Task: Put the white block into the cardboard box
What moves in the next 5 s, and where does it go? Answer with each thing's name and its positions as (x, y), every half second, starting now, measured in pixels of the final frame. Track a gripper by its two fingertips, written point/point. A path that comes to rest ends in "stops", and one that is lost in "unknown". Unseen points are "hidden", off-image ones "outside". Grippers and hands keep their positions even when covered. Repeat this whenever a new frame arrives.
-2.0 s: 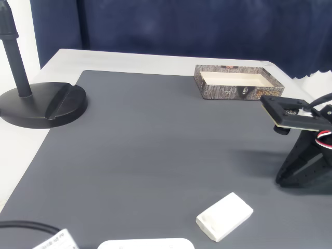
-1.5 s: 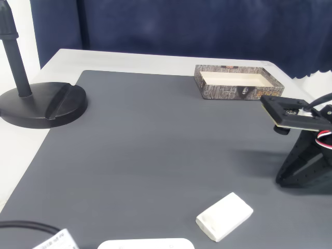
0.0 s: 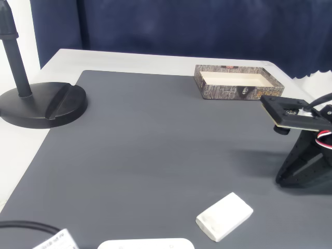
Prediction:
black robot gripper: (281, 185)/(277, 181) (268, 182)/(264, 177) (255, 179)/(251, 173) (249, 181)/(242, 173) (247, 187)/(236, 176) (245, 193)/(229, 178) (249, 204)/(224, 180) (252, 214)/(219, 183) (249, 221)/(217, 190) (247, 228)/(214, 197) (245, 230)/(213, 201)

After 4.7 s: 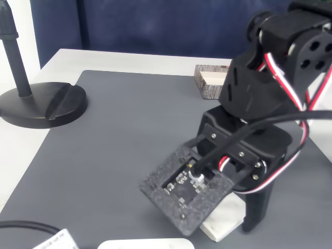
white block: (225, 217) (225, 217) (225, 217) (225, 217) (231, 201) (240, 174) (250, 147) (251, 104) (250, 66) (248, 61) (243, 68)
black robot gripper: (246, 230)/(213, 200) (244, 230)/(213, 201) (243, 230)/(214, 202) (241, 231)/(216, 204) (245, 214)/(223, 189) (253, 184)/(232, 162) (261, 155)/(242, 135) (258, 110)/(246, 95) (253, 70)/(248, 60) (251, 64)/(247, 56) (245, 71)/(242, 63)

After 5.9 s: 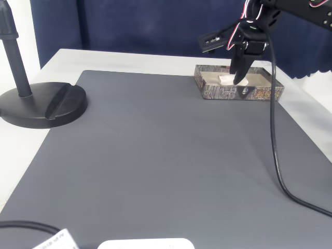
black robot gripper: (235, 84)/(232, 74) (235, 85)/(231, 76) (233, 85)/(227, 74) (232, 78)/(227, 69) (237, 71)/(234, 68) (254, 106)/(250, 102) (265, 132)/(260, 127) (272, 152)/(268, 147) (279, 171)/(275, 166) (273, 176)/(268, 171) (273, 177)/(268, 172)

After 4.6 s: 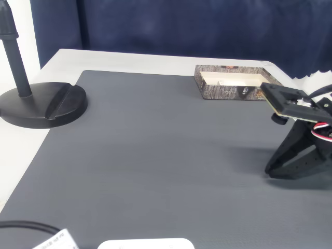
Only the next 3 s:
black robot gripper: (271, 176)/(266, 171) (273, 178)/(269, 173) (275, 179)/(271, 174) (277, 181)/(273, 176) stops

